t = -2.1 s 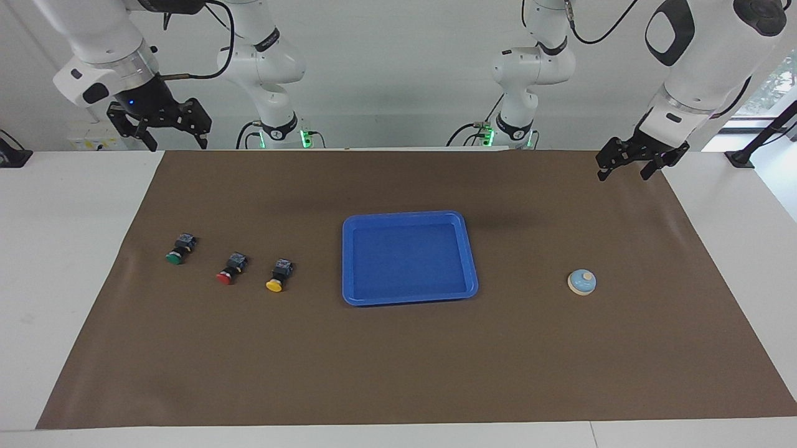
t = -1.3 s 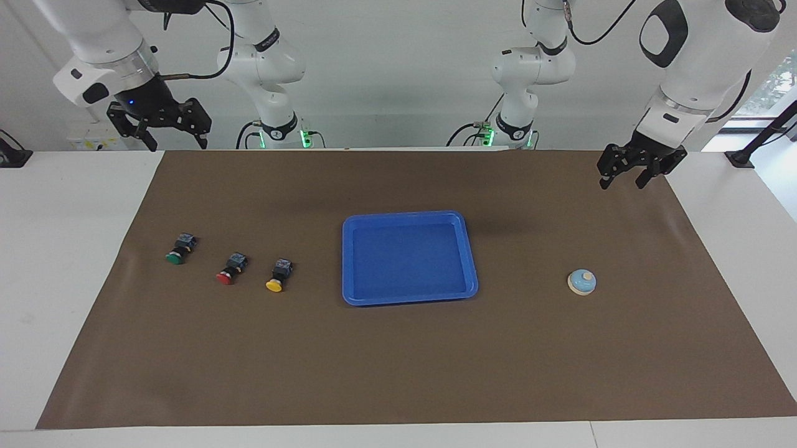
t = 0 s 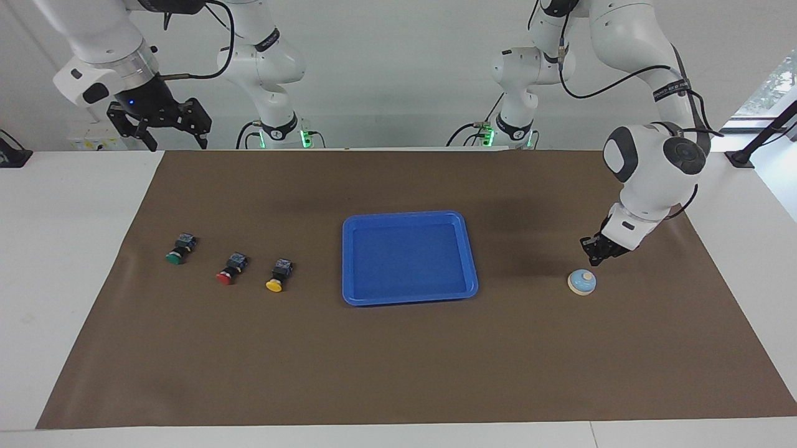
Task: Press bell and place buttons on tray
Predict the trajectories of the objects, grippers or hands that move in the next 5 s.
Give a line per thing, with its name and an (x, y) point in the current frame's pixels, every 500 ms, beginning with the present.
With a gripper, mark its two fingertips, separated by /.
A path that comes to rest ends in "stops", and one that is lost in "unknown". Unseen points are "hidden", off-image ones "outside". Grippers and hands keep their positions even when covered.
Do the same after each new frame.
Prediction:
robot's left gripper: (596, 262)/(597, 262) (595, 273)/(595, 273) (593, 279)/(593, 279) (609, 251)/(615, 251) (611, 190)/(649, 188) (609, 173)/(648, 172) stops
robot's right gripper: (155, 147)/(202, 145) (155, 147)/(202, 145) (155, 147)/(202, 145) (155, 147)/(202, 145) (154, 140)/(200, 138) (153, 134)/(199, 133) (169, 164)/(213, 164) (231, 214)/(269, 218) (259, 256)/(293, 261) (264, 264)/(297, 269) (266, 267)/(297, 273)

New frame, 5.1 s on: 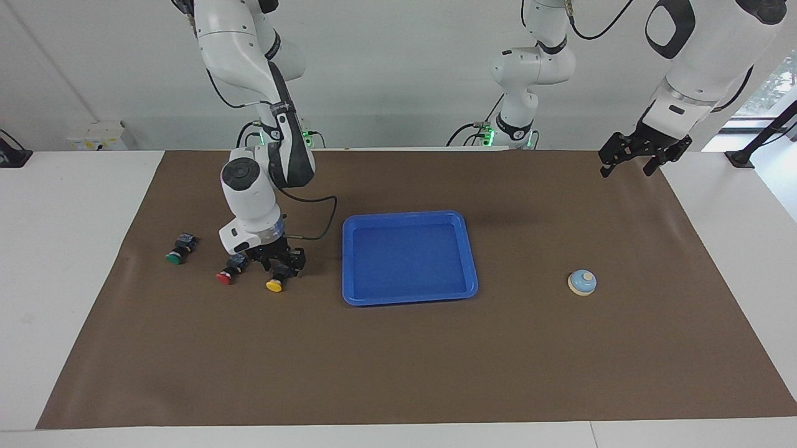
yellow push button: (279, 275) (281, 273) (312, 260) (361, 248) (372, 256) stops
robot's right gripper: (268, 269)/(295, 274) (276, 271)/(289, 274) (304, 253)/(320, 255) (360, 242)/(375, 242) (366, 253)/(380, 253) (366, 253)/(382, 253) (329, 240)/(363, 245) (249, 231)/(284, 242) (212, 248)/(241, 260) (215, 258)/(243, 270) (219, 264)/(244, 274)

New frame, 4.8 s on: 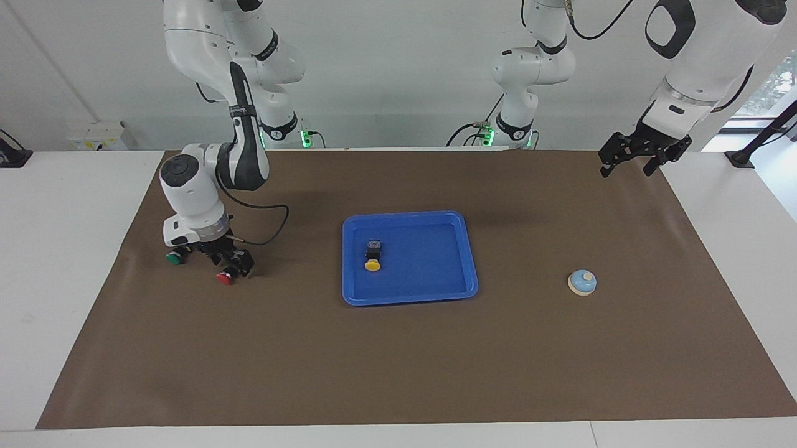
red push button: (232, 268) (234, 267) (240, 265) (303, 250) (375, 234) (401, 244) (408, 245) stops
robot's right gripper: (217, 263)/(244, 274) (226, 268)/(241, 274) (236, 267)/(249, 271) (298, 251)/(313, 254) (376, 234)/(392, 233) (399, 247)/(413, 246) (403, 248)/(417, 246) (393, 241)/(423, 240) (325, 232)/(360, 239) (227, 232)/(264, 240) (176, 240)/(210, 247)

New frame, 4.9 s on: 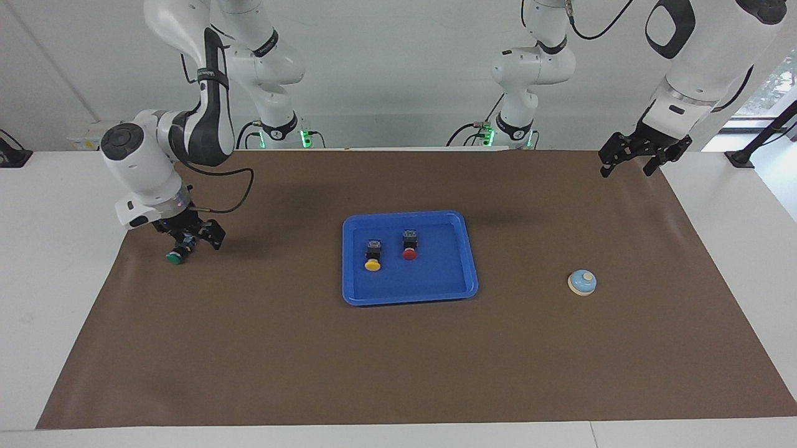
green push button: (181, 249) (181, 249) (181, 249) (180, 249) (199, 247) (249, 242) (332, 234) (398, 233) (432, 238) stops
robot's right gripper: (181, 240)/(215, 247) (162, 240)/(194, 247) (164, 243)/(195, 249) (175, 250)/(190, 253) (183, 249)/(197, 252) (242, 244)/(257, 246) (327, 232)/(343, 232) (397, 234)/(412, 233) (432, 239)/(446, 238) (432, 243)/(446, 242) (421, 238)/(453, 237)

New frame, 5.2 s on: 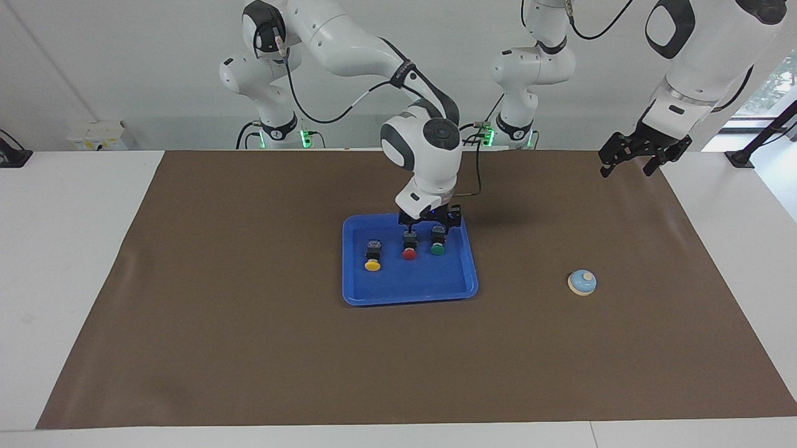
robot's left gripper: (609, 172)/(648, 170) (609, 172)/(648, 170) (608, 173)/(646, 172) (615, 209)/(620, 209) (602, 260)/(603, 260) (600, 271)/(600, 271) (594, 280)/(595, 280) (593, 286)/(593, 286) (610, 268)/(610, 268) (624, 194)/(650, 192) (614, 165)/(654, 162)
robot's right gripper: (411, 231)/(445, 233) (343, 223)/(381, 230) (268, 219)/(309, 223) (195, 191)/(239, 192) (171, 154)/(215, 154) (152, 142)/(197, 142) (150, 147)/(196, 149) stops

